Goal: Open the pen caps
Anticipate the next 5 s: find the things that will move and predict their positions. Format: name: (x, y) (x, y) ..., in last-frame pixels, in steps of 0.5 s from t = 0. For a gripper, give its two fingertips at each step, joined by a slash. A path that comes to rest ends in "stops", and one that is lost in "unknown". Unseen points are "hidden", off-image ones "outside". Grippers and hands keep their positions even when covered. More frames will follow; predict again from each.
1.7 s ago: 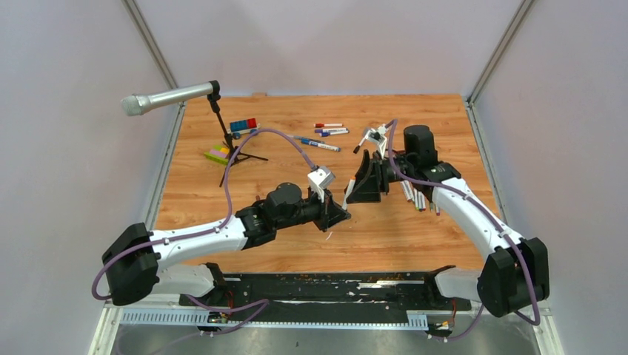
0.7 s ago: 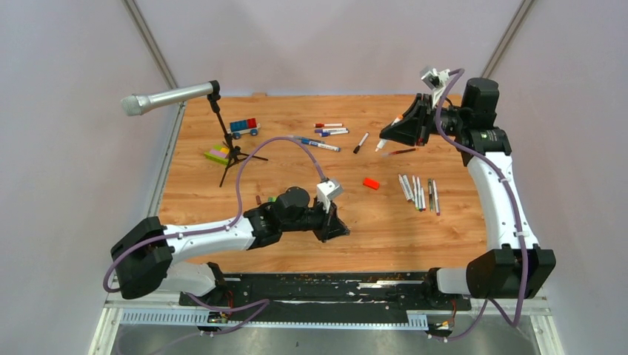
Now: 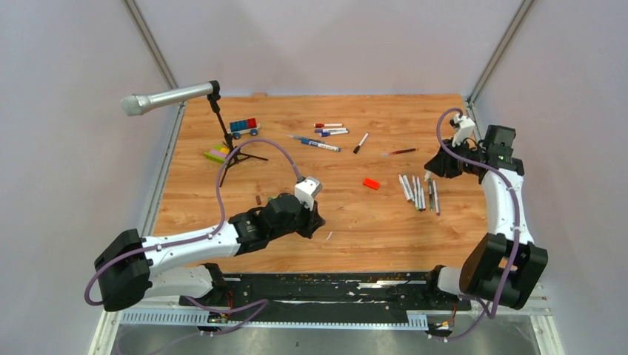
white marker with orange tip: (431, 170) (443, 186) (447, 194) (442, 194) stops
robot's left gripper: (323, 220)/(323, 220) (317, 221)/(317, 221) (316, 218)/(316, 218) (316, 218)/(316, 218) (318, 219)/(318, 219) (327, 217)/(327, 217) (325, 217)/(326, 217) (321, 217)/(324, 219) (320, 217)/(325, 219) (316, 204)/(332, 212) (297, 205)/(320, 216)
robot's right gripper: (425, 166)/(428, 165) (442, 188)/(444, 187) (444, 193)/(446, 193) (442, 193)/(447, 193) (438, 179)/(443, 179) (418, 185)/(423, 183) (418, 183)/(422, 181) (418, 183)/(422, 181) (418, 183)/(422, 181) (417, 184)/(421, 182) (403, 167)/(408, 165)

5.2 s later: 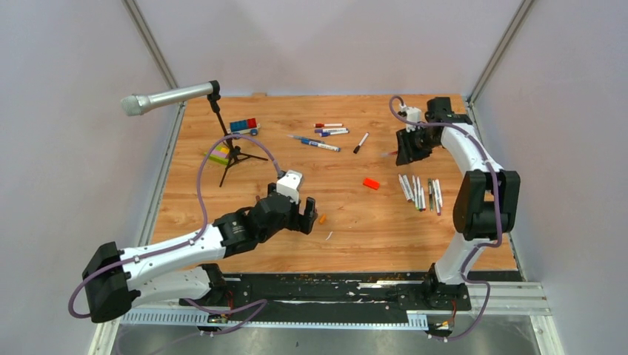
thin red pen: (399, 152) (399, 152) (399, 152) (398, 151) (397, 150) (390, 150) (379, 152) (350, 152) (272, 137) (257, 139) hidden
clear pen cap: (387, 154) (387, 154) (387, 154) (387, 155) (387, 156) (387, 162) (378, 166) (371, 173) hidden (255, 149) hidden
robot's left gripper: (292, 204)/(316, 214) (285, 203)/(310, 211) (284, 201)/(309, 210) (284, 202)/(309, 211) (284, 203)/(309, 211) (284, 202)/(309, 211) (302, 205)/(325, 214) (332, 188)/(353, 194) (355, 177)/(372, 181) (320, 166)/(342, 172) (280, 152)/(302, 158)
robot's right gripper: (397, 164)/(404, 162) (394, 150)/(405, 151) (396, 149)/(405, 151) (396, 150)/(402, 151) (395, 150)/(402, 151) (392, 152)/(392, 152) (379, 150)/(379, 150) (370, 156)/(370, 156) (368, 160)/(368, 160) (366, 162)/(370, 162) (368, 183)/(372, 175)

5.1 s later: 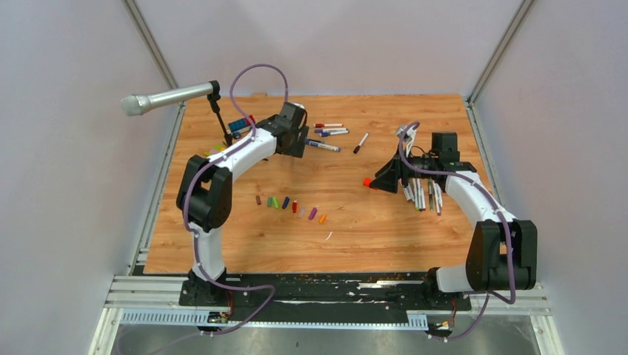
thin red pen: hidden (257, 141) (257, 141) (263, 144) (276, 150) (290, 158) (314, 163) (346, 180) (355, 181) (359, 186) (363, 193)
clear pen cap: hidden hidden (255, 149) (261, 154) (272, 161) (286, 171) (309, 179) (341, 199) (350, 201) (356, 205) (360, 211)
robot's left gripper: (274, 148)/(295, 153) (258, 136)/(274, 140) (253, 142)/(265, 144) (260, 145)/(264, 145) (277, 148)/(277, 148) (289, 158)/(289, 158) (312, 164)/(312, 164) (345, 182)/(345, 182) (353, 183)/(353, 183) (361, 188)/(361, 188) (361, 192)/(366, 193)
robot's right gripper: (369, 184)/(374, 175) (375, 184)/(379, 175) (376, 184)/(380, 175) (378, 183)/(382, 174) (382, 181)/(385, 173) (382, 179)/(385, 171) (365, 187)/(368, 180) (356, 184)/(360, 179) (355, 180)/(359, 180) stops

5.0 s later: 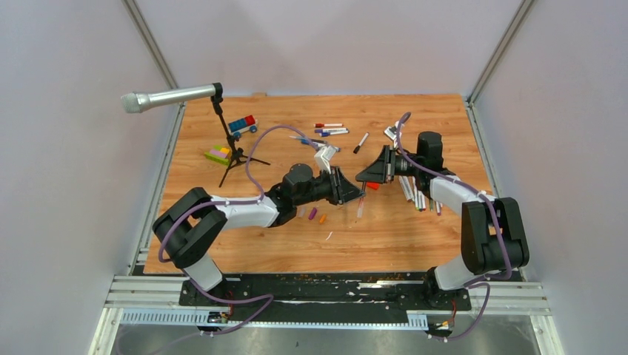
thin red pen: (363, 193) (363, 195) (363, 198) (362, 198) (354, 200) (339, 209) (344, 224) hidden hidden (409, 175) (435, 182)
clear pen cap: (360, 211) (360, 214) (361, 217) (361, 217) (350, 222) (329, 231) (332, 242) (334, 246) (325, 254) (320, 247) (319, 228)
robot's left gripper: (362, 192)/(365, 193) (352, 206)/(361, 209) (361, 208)/(366, 209) (367, 210)/(367, 210) (356, 213)/(356, 213) (329, 228)/(329, 228) (341, 242)/(341, 242) (344, 246)/(344, 246) (326, 266)/(326, 266) (326, 249)/(326, 249) (326, 220)/(326, 220)
robot's right gripper: (355, 177)/(355, 177) (355, 179)/(355, 179) (354, 181)/(354, 182) (354, 182)/(354, 182) (369, 185)/(368, 176) (379, 219)/(370, 187) (368, 232)/(352, 211) (352, 230)/(351, 229) (398, 189)/(397, 187) (412, 180)/(412, 178) (436, 186)/(438, 186)

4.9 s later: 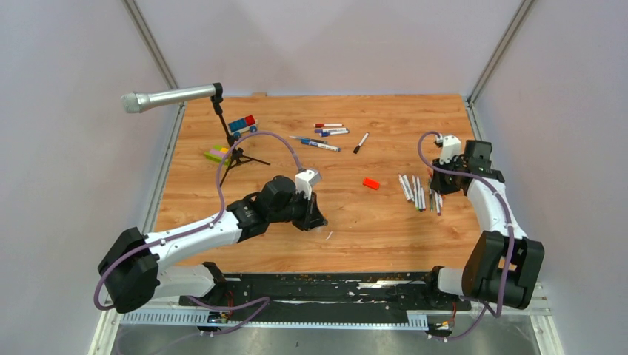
thin red pen: (433, 180) (450, 189) (453, 194) (448, 196) (444, 198) (444, 198) (444, 198) (444, 198) (444, 198) (444, 198) hidden
clear pen cap: (319, 228) (317, 228) (316, 227) (317, 225) (320, 224) hidden hidden hidden (334, 223) stops
robot's left gripper: (326, 222)/(326, 222) (324, 220)/(324, 220) (324, 219)/(324, 219) (323, 220)/(323, 220) (324, 217)/(324, 217) (323, 212)/(323, 212) (336, 214)/(336, 214) (334, 218)/(336, 219) (332, 211)/(337, 214) (293, 194)/(318, 205) (275, 200)/(301, 207)
robot's right gripper: (431, 186)/(433, 185) (452, 196)/(454, 196) (449, 201)/(453, 202) (444, 193)/(452, 193) (426, 181)/(436, 177) (423, 186)/(432, 181) (423, 187)/(433, 182) (422, 187)/(432, 182) (420, 187)/(429, 181) (395, 169)/(409, 156) (351, 129)/(371, 127)

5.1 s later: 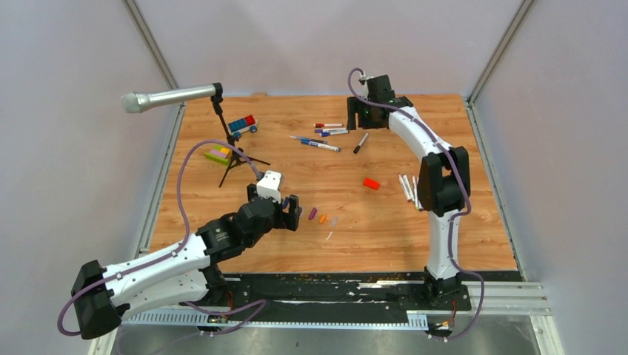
white marker with black cap: (361, 143) (361, 143) (361, 143) (360, 146) (355, 156) (348, 165) (344, 165) (342, 167) (342, 175) (341, 187) (337, 208)
robot's left gripper: (274, 200)/(300, 208) (270, 202)/(297, 209) (271, 201)/(298, 208) (280, 201)/(306, 208) (301, 197)/(324, 202) (327, 182)/(347, 179) (338, 184)/(351, 179) (348, 179)/(351, 178) (346, 185)/(346, 185) (343, 201)/(343, 201) (333, 231)/(333, 231)
robot's right gripper: (351, 128)/(369, 127) (360, 138)/(369, 138) (361, 142)/(365, 142) (363, 149)/(364, 149) (354, 148)/(355, 148) (348, 164)/(349, 164) (343, 163)/(344, 163) (342, 166)/(343, 166) (338, 164)/(351, 163) (359, 202)/(359, 177) (361, 225)/(351, 204)

